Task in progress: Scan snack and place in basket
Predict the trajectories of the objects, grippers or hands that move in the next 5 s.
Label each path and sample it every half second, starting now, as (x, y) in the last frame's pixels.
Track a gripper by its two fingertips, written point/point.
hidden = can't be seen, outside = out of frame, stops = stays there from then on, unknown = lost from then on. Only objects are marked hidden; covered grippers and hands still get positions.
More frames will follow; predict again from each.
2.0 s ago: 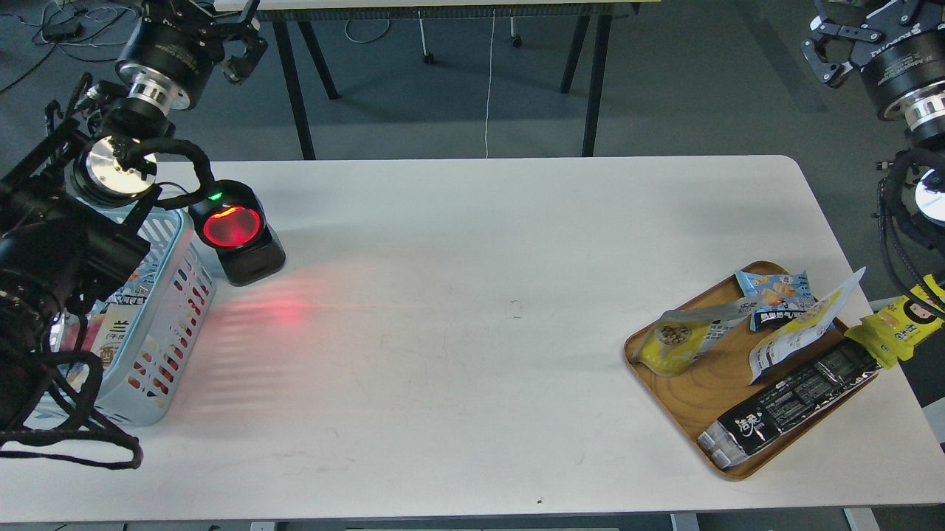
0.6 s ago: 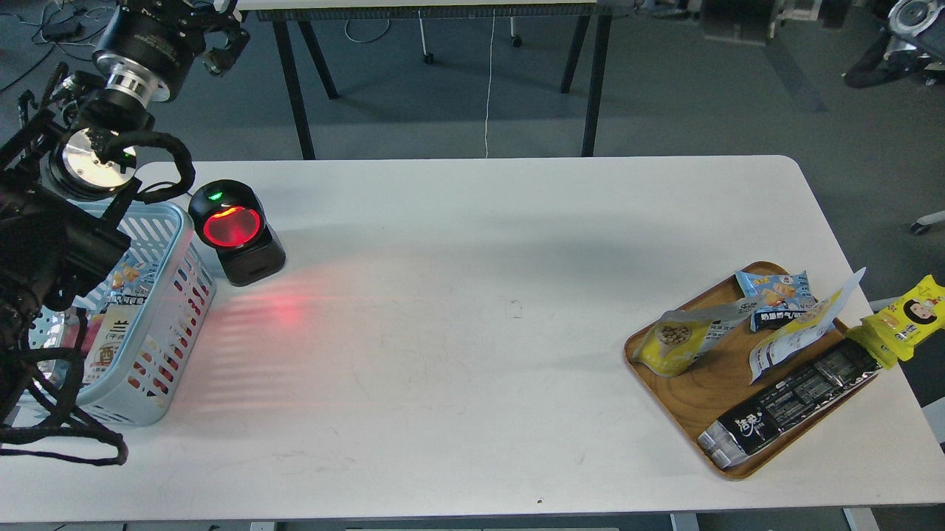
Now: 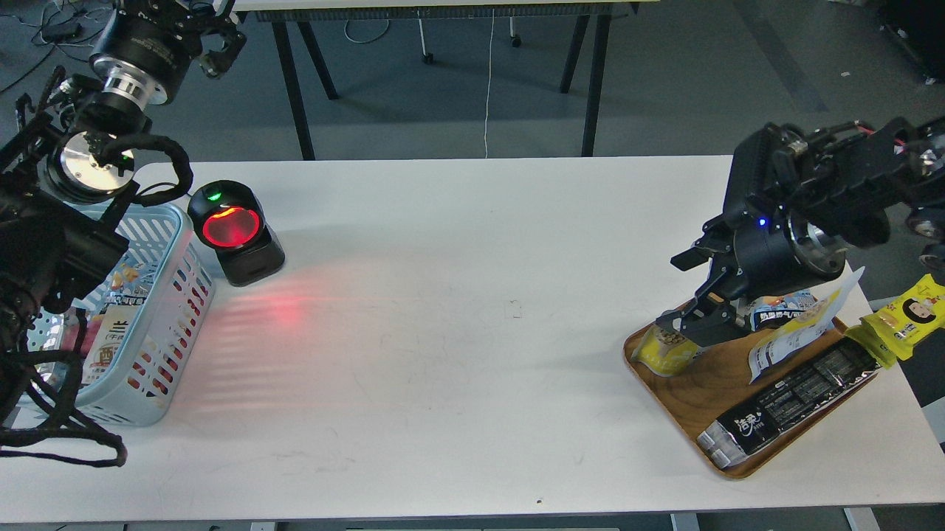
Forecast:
yellow and white snack pouch: (688, 336) (688, 336) (685, 317) (599, 242) (507, 250) (454, 280) (448, 287) (451, 295) (460, 299) stops
robot's left gripper: outside/(226, 0) outside outside outside outside outside outside outside outside outside outside
robot's right gripper: (661, 313)/(675, 259) (695, 319)/(699, 299) (701, 297)/(701, 297) (617, 223)/(617, 223) (518, 227)/(518, 227) (460, 253)/(460, 253) (454, 259)/(454, 259) (455, 268)/(455, 266) (456, 257)/(458, 219) (529, 80)/(572, 47) outside/(712, 32)

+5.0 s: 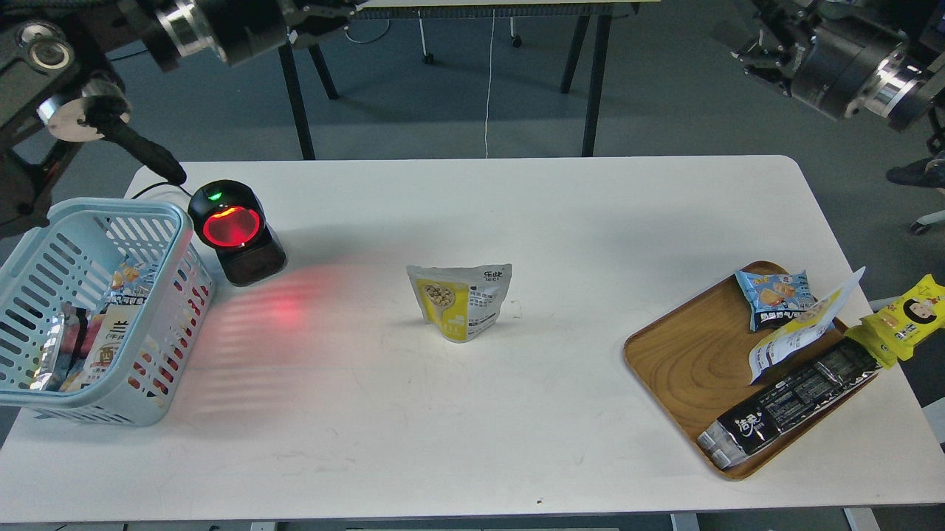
yellow and white snack pouch: (462, 299) (462, 299) (462, 299) (463, 303) (451, 304) (389, 272) (313, 249) (294, 249) stops
robot's left gripper: outside (564, 206)/(520, 164) (504, 289)/(478, 242) (488, 279)/(481, 267) (481, 271)/(481, 271) (403, 228)/(403, 228) (325, 207)/(325, 207) (303, 207)/(303, 207) (299, 197)/(299, 197) (302, 202)/(302, 202) (303, 206)/(303, 206)
robot's right gripper: outside/(719, 29) outside/(789, 50) (826, 22)/(764, 85) (825, 15)/(762, 78) outside/(765, 52) outside/(805, 39) outside/(807, 38) outside/(808, 39) outside/(806, 37) stops

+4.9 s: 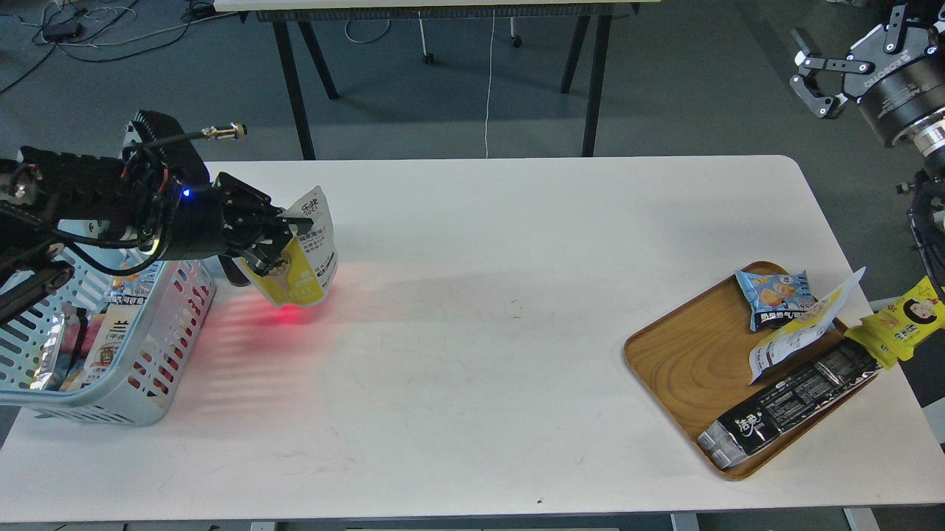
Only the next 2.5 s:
yellow and white snack pouch: (292, 251) (288, 245) (168, 205) (56, 172) (122, 250) (120, 271)
robot's left gripper: (304, 207)/(304, 207) (300, 205)/(300, 205) (187, 106)/(187, 106) (42, 116)/(41, 115) (90, 161)/(22, 118) outside/(116, 9)
robot's right gripper: outside/(802, 34) outside/(803, 31) outside/(804, 28) outside/(803, 28) outside/(808, 28) outside

